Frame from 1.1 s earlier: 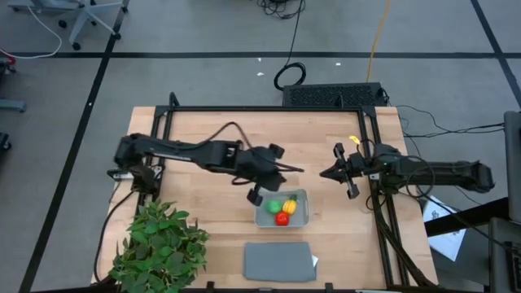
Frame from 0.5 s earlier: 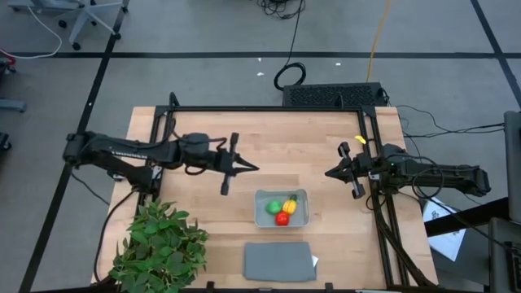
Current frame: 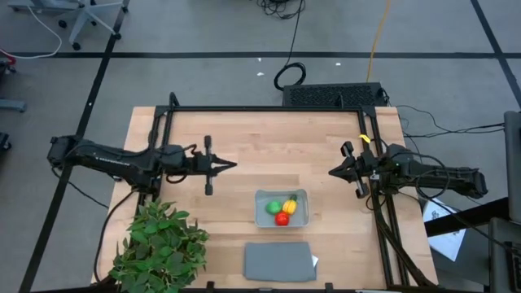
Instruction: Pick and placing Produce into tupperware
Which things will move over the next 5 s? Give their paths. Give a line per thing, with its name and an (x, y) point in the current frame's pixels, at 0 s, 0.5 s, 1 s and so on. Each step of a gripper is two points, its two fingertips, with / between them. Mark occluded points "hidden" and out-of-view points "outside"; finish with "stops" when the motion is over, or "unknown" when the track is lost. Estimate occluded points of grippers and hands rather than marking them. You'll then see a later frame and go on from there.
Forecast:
robot's left gripper: (238, 165)/(238, 165) (219, 159)/(219, 159) (213, 175)/(213, 175) (210, 173)/(210, 173) (208, 176)/(208, 176) (203, 177)/(203, 177) stops

